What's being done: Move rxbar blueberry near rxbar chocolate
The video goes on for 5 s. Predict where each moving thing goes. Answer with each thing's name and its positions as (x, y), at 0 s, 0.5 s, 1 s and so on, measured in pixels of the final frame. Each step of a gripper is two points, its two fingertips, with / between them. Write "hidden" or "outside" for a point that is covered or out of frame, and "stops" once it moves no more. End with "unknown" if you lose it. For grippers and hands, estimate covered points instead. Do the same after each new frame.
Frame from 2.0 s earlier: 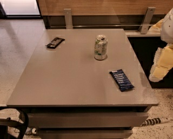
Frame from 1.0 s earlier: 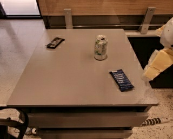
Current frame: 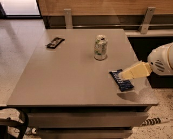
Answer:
robot gripper: (120, 76)/(152, 59) (110, 80)/(146, 66) (105, 86)/(141, 72) (103, 87)/(138, 73) (105, 86)/(137, 74) (111, 83)/(133, 75) (117, 80)/(128, 75) stops

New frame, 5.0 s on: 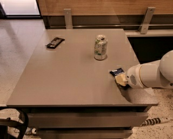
blue rxbar blueberry bar: (123, 78) (125, 65) (132, 46) (126, 36) (110, 27) (92, 25) (81, 23) (75, 25) (70, 26) (65, 30) (59, 39)
robot gripper: (116, 80)/(127, 75) (118, 66)/(128, 60) (126, 48)/(135, 40) (120, 37)/(130, 29) (104, 29)/(114, 21) (87, 27)/(96, 18) (75, 26)/(84, 16) (70, 27)/(79, 19) (65, 29)/(73, 22) (60, 33)/(67, 27) (55, 42)/(61, 36)

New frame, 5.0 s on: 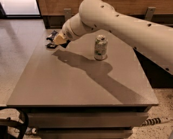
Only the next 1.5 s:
blue rxbar blueberry bar: (59, 39) (68, 48) (71, 50) (71, 50)
robot gripper: (55, 42)/(61, 36) (64, 51)/(70, 45) (67, 52)/(73, 47) (67, 52)/(73, 47)

